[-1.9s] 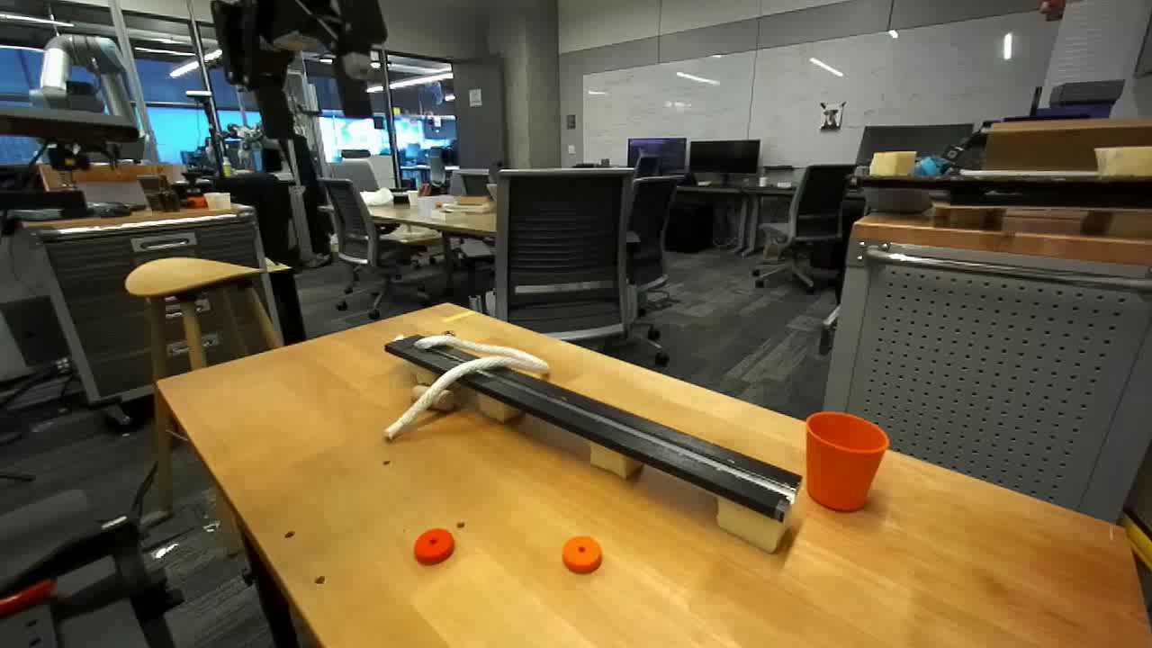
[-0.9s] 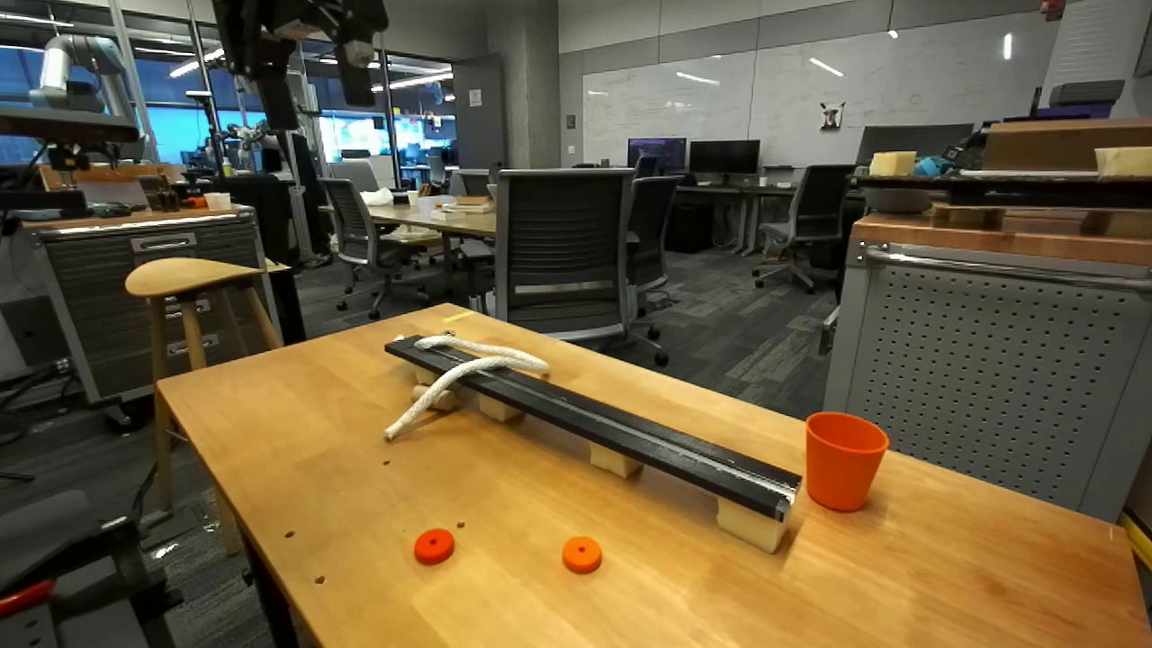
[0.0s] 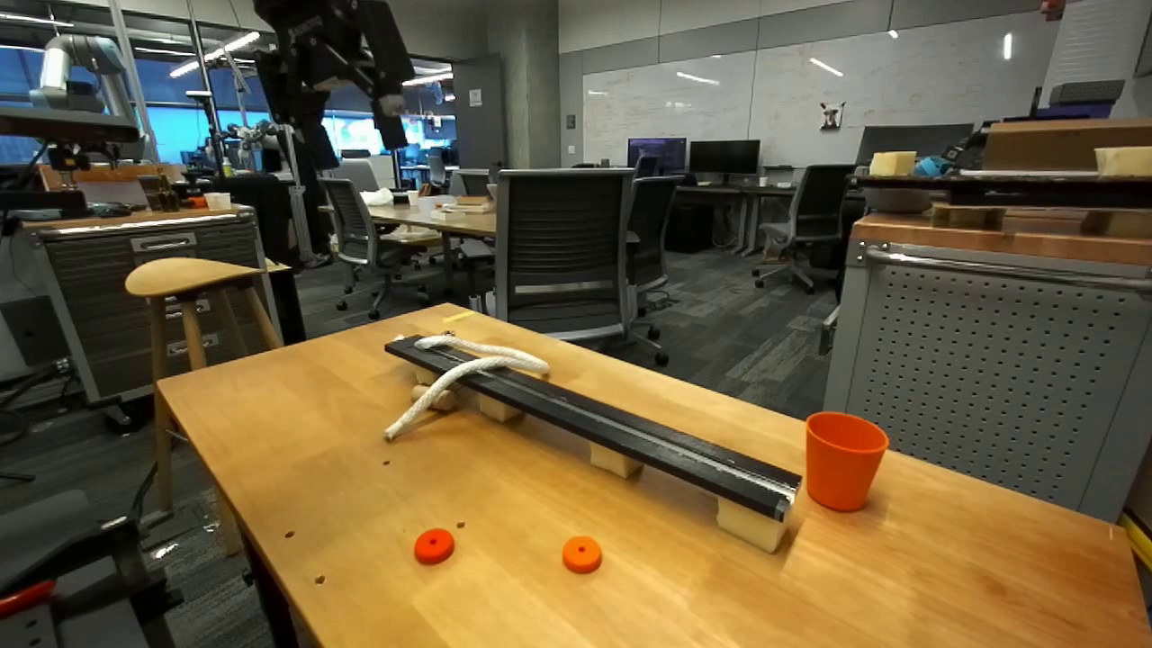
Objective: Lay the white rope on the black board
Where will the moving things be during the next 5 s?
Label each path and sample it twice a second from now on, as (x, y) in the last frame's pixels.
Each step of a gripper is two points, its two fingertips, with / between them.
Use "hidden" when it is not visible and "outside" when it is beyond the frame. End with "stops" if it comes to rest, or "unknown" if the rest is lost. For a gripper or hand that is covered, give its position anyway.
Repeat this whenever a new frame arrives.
gripper: (398, 145)/(332, 167) (379, 205)/(334, 215) (387, 265)/(353, 265) (398, 300)/(364, 294) (374, 338)/(339, 330) (376, 369)/(339, 365) (410, 393)/(374, 388) (432, 422)/(398, 414) (444, 419)/(428, 415) (445, 375)/(441, 374) (440, 357)/(434, 358)

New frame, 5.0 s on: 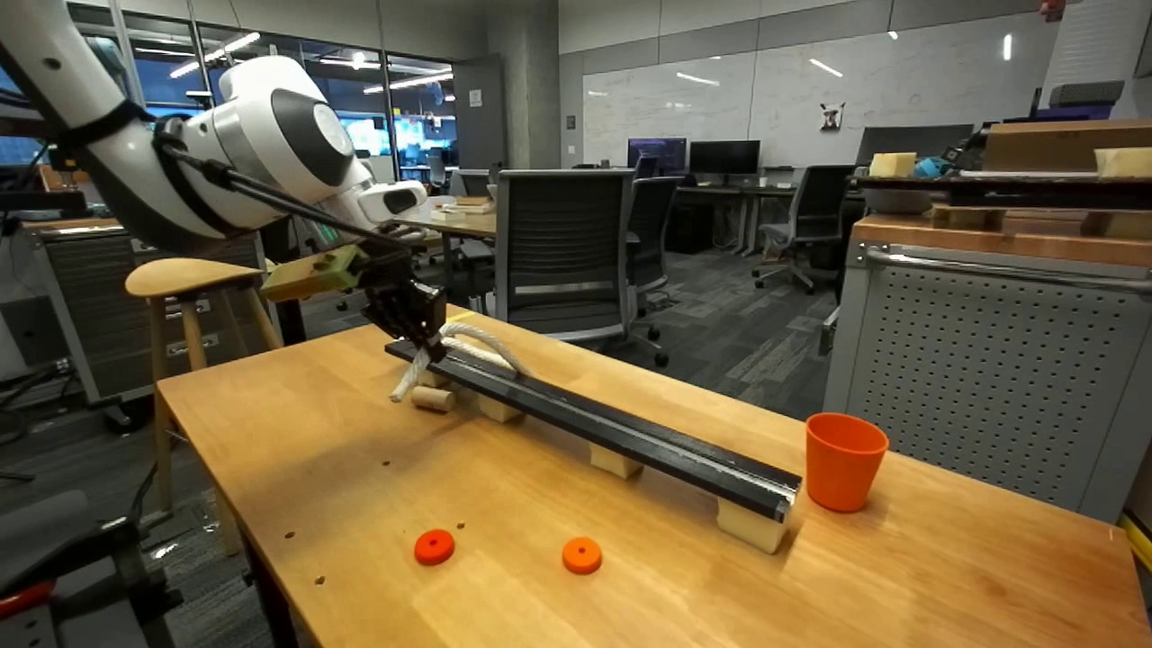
white rope: (459, 353) (490, 342) (509, 337) (506, 343) (504, 349) (503, 354) (504, 356) (506, 355) (531, 362) (569, 351) (583, 340)
gripper: (440, 357)/(434, 358) (508, 317)/(501, 320) (552, 249)/(546, 254) (583, 233)/(577, 239) (527, 323)/(520, 328) (529, 338)/(523, 343) (530, 338)/(523, 342) (540, 336)/(533, 341) (575, 353)/(569, 359) (659, 356)/(654, 363) (693, 322)/(688, 328)

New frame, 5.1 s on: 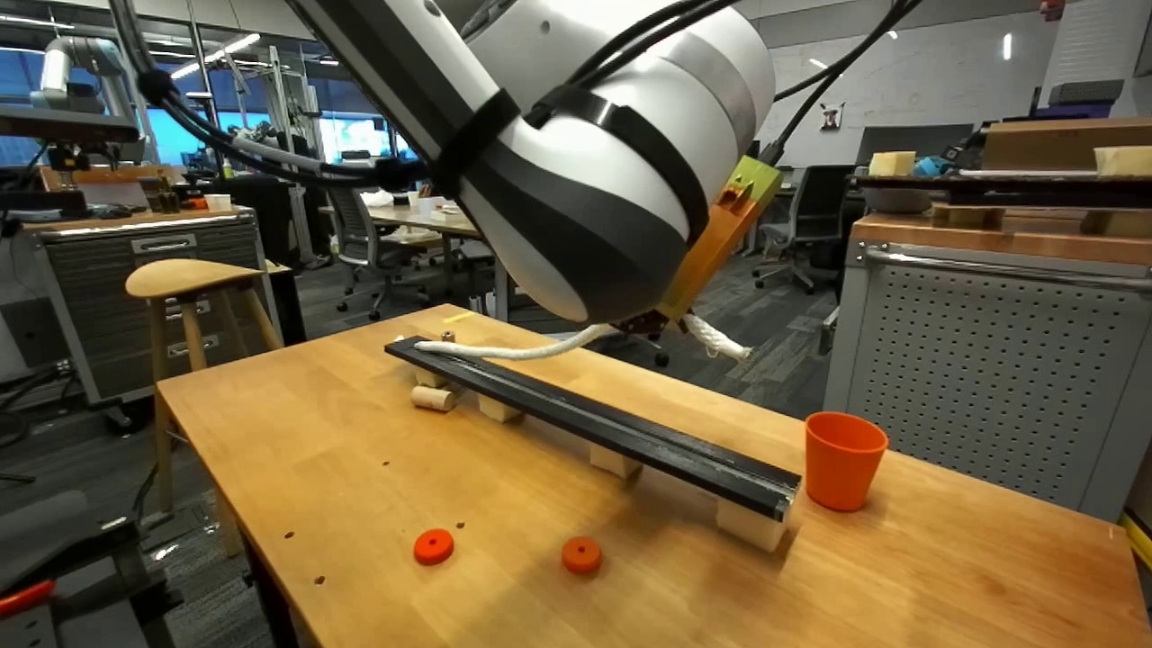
white rope: (583, 338) (560, 392) (558, 398) (570, 383) (575, 382) (584, 386) (593, 391) (598, 397) (600, 405) stops
gripper: (684, 323)/(679, 330) (622, 412)/(617, 419) (623, 441)/(620, 448) (645, 414)/(643, 421) (651, 419)/(650, 426) (668, 437)/(668, 445) (692, 434)/(693, 442) (709, 436)/(709, 444) (718, 455)/(717, 463) (731, 447)/(730, 473) (758, 461)/(757, 480)

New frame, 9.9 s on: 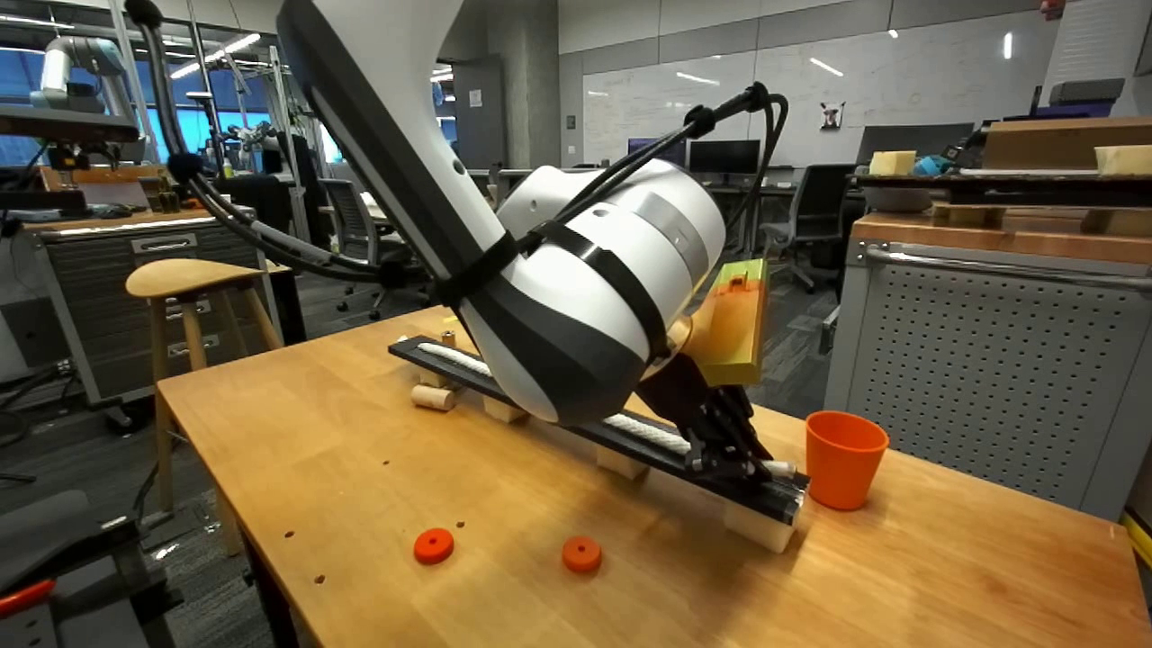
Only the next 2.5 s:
gripper: (762, 466)/(761, 480) (772, 441)/(770, 498) (750, 410)/(742, 480) (619, 407)/(594, 471) (498, 435)/(456, 502) (498, 414)/(454, 479)

